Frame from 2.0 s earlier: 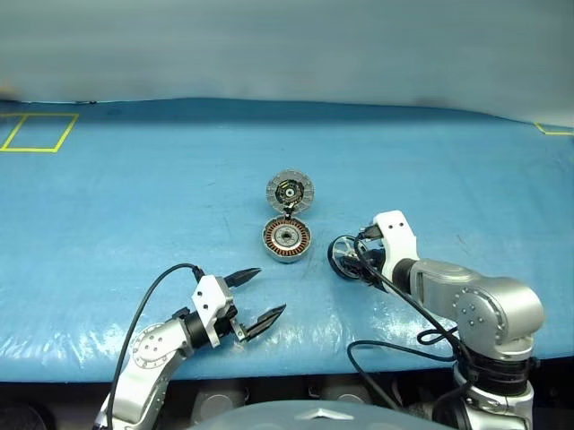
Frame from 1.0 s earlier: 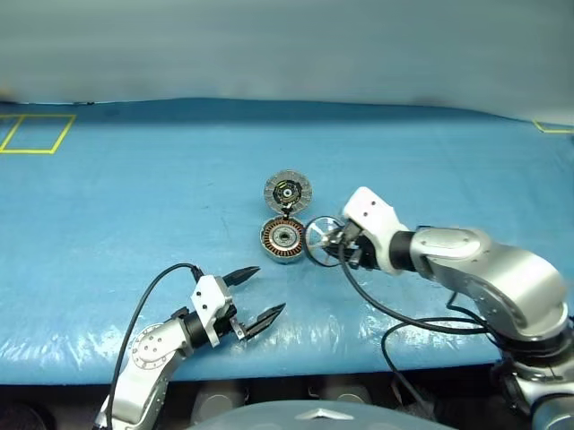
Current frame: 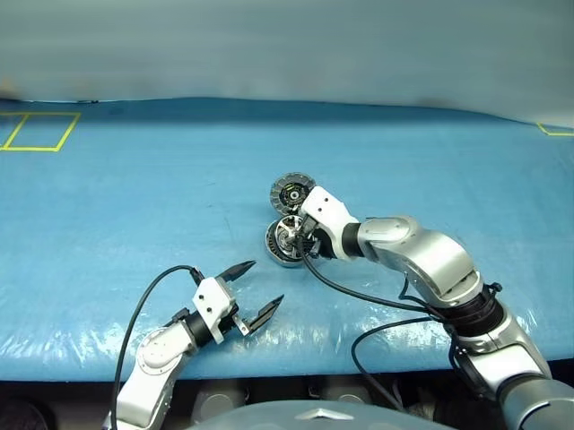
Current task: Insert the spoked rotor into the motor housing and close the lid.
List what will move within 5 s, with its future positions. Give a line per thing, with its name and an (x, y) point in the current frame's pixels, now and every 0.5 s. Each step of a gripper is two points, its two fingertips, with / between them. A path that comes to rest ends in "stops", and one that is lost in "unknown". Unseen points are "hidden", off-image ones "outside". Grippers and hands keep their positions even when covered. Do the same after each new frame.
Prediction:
round grey motor lid: (293, 194) (292, 197) (291, 204) (290, 211) (291, 228) (288, 235) stops
right gripper: (290, 240)/(297, 234) (286, 248)/(298, 236) (283, 234)/(292, 224) (279, 219)/(286, 213) (275, 215)/(280, 210) (277, 228)/(285, 221) (276, 236)/(292, 224) (270, 245)/(292, 235) stops

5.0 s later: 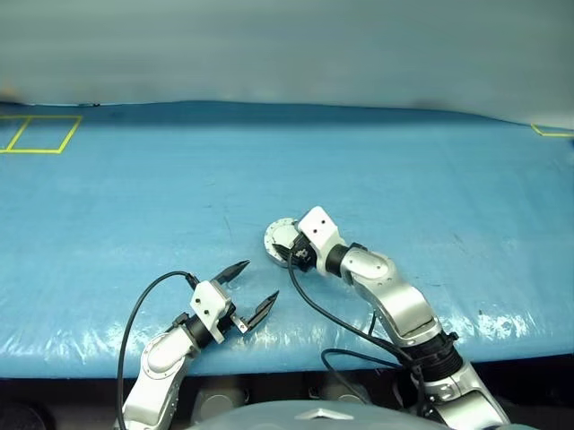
round motor housing: (289, 245) (289, 245) (289, 245) (289, 245) (289, 245) (289, 245) (289, 245) (289, 245) (287, 244) (283, 243) (276, 232)
round grey motor lid: (289, 239) (290, 238) (290, 238) (290, 238) (290, 238) (291, 239) (290, 239) (290, 239) (288, 238) (283, 238) (276, 227)
left gripper: (250, 260)/(279, 290) (245, 259)/(276, 285) (225, 216)/(239, 222) (267, 220)/(271, 223) (272, 229)/(274, 233) (273, 228)/(276, 231) (272, 227)/(275, 230) (271, 227)/(275, 230) (269, 226)/(273, 229) (252, 217)/(264, 219) (230, 217)/(247, 215)
right gripper: (273, 244)/(293, 236) (274, 243)/(295, 236) (274, 242)/(295, 236) (274, 242)/(295, 236) (274, 243)/(295, 236) (286, 246)/(316, 232) (301, 237)/(321, 243) (300, 241)/(305, 252) (297, 243)/(301, 255) (295, 245)/(298, 255) (289, 234)/(291, 245)

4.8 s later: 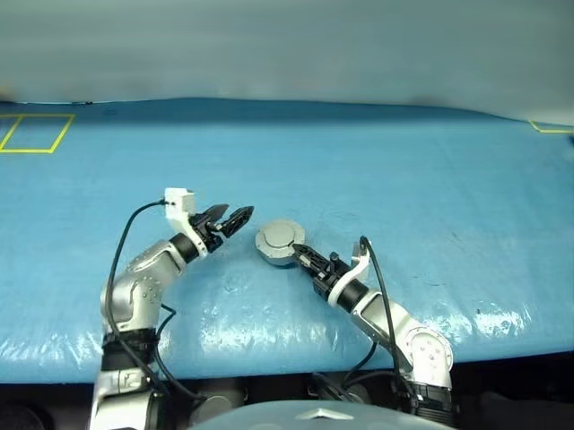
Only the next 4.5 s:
round motor housing: (280, 244) (271, 215) (257, 222) (242, 228) (242, 218) (241, 200) (239, 181) (225, 192) (234, 190) (234, 190)
round grey motor lid: (280, 238) (270, 210) (256, 216) (241, 223) (241, 213) (240, 194) (239, 175) (225, 185) (234, 183) (234, 183)
left gripper: (229, 204)/(254, 206) (232, 236)/(236, 228) (234, 233)/(237, 221) (235, 231)/(238, 215) (237, 220)/(240, 203) (238, 200)/(240, 184) (239, 181)/(240, 166) (222, 200)/(224, 186) (185, 232)/(217, 238) (200, 228)/(236, 244)
right gripper: (292, 245)/(295, 255) (283, 218)/(286, 229) (270, 224)/(274, 236) (257, 231)/(262, 242) (263, 238)/(275, 245) (272, 247)/(295, 242) (281, 256)/(315, 239) (276, 265)/(309, 246) (290, 254)/(324, 239) (288, 260)/(322, 243)

